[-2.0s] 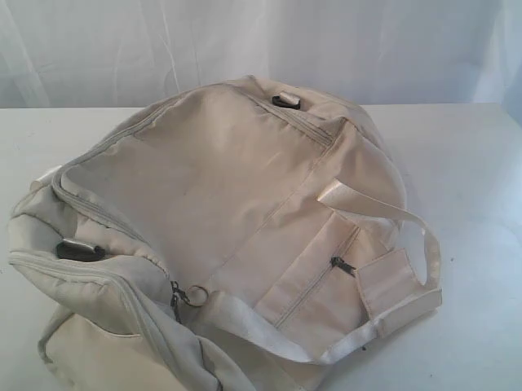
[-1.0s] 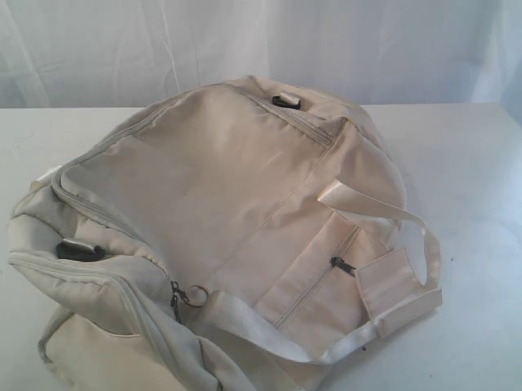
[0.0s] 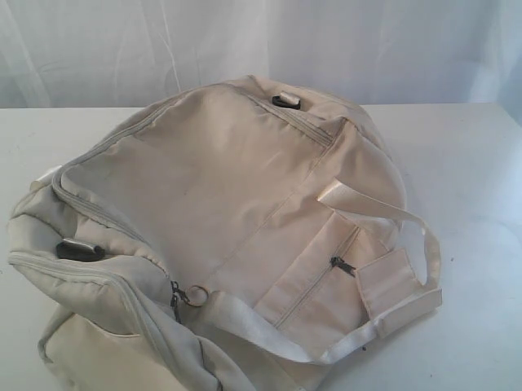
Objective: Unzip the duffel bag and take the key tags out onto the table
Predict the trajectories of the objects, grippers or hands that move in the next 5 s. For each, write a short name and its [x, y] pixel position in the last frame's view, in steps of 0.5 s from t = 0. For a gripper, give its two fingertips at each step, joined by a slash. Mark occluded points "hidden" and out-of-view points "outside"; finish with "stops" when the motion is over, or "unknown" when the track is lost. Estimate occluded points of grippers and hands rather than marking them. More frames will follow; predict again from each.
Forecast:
robot's left gripper: outside outside outside outside outside [41, 289]/[94, 283] [87, 302]/[127, 285] [56, 313]/[67, 313] [34, 281]/[46, 282] [51, 276]/[62, 277] [61, 275]/[72, 276]
robot's right gripper: outside outside outside outside outside outside outside outside outside [428, 172]/[428, 172] [345, 116]/[389, 105]

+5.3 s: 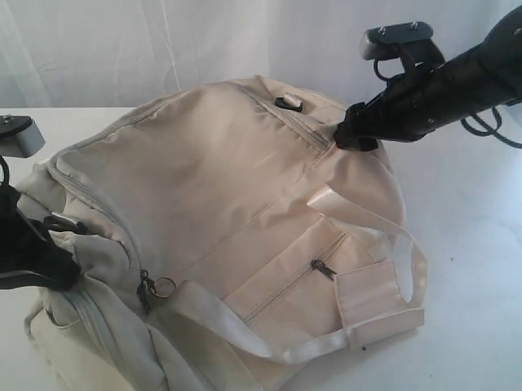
beige duffel bag: [211, 236] [223, 238] [248, 251] [257, 260] [245, 258] stops
robot's left gripper: [69, 274]/[79, 274] [56, 269]/[66, 270] [46, 190]/[57, 192] [36, 174]/[47, 176] [2, 159]/[14, 161] outside/[32, 185] outside outside outside stops
robot's right gripper: [335, 144]/[375, 133] [362, 138]/[367, 137] [445, 186]/[452, 185] [460, 263]/[467, 263] [425, 234]/[452, 231] [413, 183]/[468, 169] [281, 215]/[313, 195] [105, 261]/[134, 238] [92, 286]/[137, 252] [94, 295]/[113, 279] [93, 256]/[95, 254]

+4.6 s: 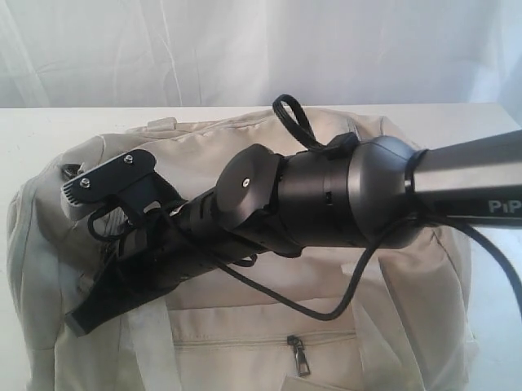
robot's left gripper: outside outside outside outside outside outside outside [3, 249]/[30, 258] [19, 234]/[71, 244] [60, 254]/[66, 254] [39, 282]/[46, 283]
robot's right gripper: [97, 289]/[107, 280] [88, 261]/[99, 253] [78, 294]/[122, 263] [81, 306]/[123, 278] [101, 288]/[113, 282] [96, 243]/[98, 242] [109, 151]/[110, 151] [107, 137]/[108, 136] [96, 116]/[97, 116] [119, 114]/[121, 114] [115, 110]/[116, 110]

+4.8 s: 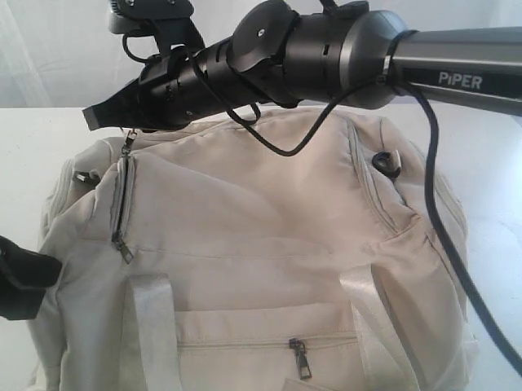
robot's left gripper: [53, 271]/[59, 272] [19, 290]/[26, 292] [16, 291]/[23, 292] [16, 291]/[23, 292] [16, 291]/[23, 292] [16, 290]/[23, 292] outside/[51, 265] [53, 179]/[102, 201] [116, 131]/[170, 133] [142, 152]/[181, 153] [155, 164]/[159, 164]
robot's right gripper: [120, 115]/[121, 115] [118, 117]/[119, 117] [165, 106]/[166, 106] [190, 108]/[191, 108] [210, 113]/[211, 112] [237, 118]/[238, 118] [205, 104]/[205, 104] [183, 91]/[184, 91] [179, 95]/[180, 95] [180, 95]/[181, 95] [197, 92]/[198, 91]

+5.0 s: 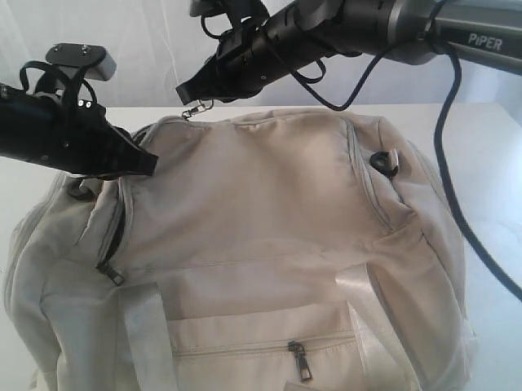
robot's left gripper: [152, 163]/[156, 163] [127, 162]/[131, 162] [127, 164]/[131, 164] [127, 167]/[131, 167] [127, 169]/[130, 169] [126, 171]/[130, 171] [115, 119]/[158, 122] [255, 104]/[288, 124] [313, 95]/[342, 128] [325, 116]/[328, 119] [303, 122]/[307, 125]
robot's right gripper: [199, 94]/[200, 93] [215, 109]/[216, 109] [254, 103]/[255, 103] [303, 92]/[304, 92] [361, 103]/[362, 102] [387, 111]/[388, 111] [348, 83]/[349, 83] [348, 103]/[349, 103] [351, 106]/[352, 106] [352, 112]/[353, 111] [365, 115]/[366, 115]

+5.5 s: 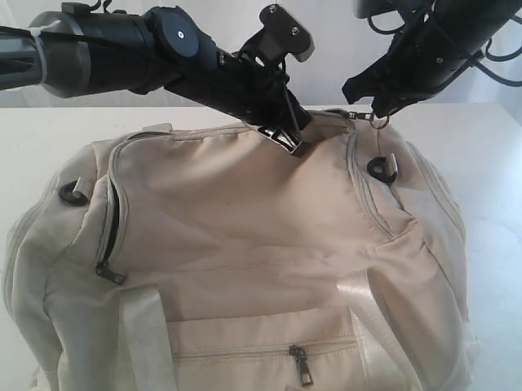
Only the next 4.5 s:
robot's left gripper: [305, 115]/[309, 118] [295, 98]/[298, 101] [289, 100]/[293, 103] [290, 105]/[293, 107] [293, 103]/[321, 133] [329, 134]/[354, 160] [342, 142]/[347, 147] [343, 120]/[349, 125] [331, 121]/[337, 125] [318, 110]/[324, 114]
robot's right gripper: [382, 116]/[383, 115] [391, 119]/[393, 118] [386, 132]/[387, 132] [385, 146]/[387, 145] [390, 170]/[391, 170] [384, 174]/[385, 174] [383, 173]/[384, 173] [382, 174]/[384, 174] [388, 190]/[389, 190] [402, 211]/[403, 211]

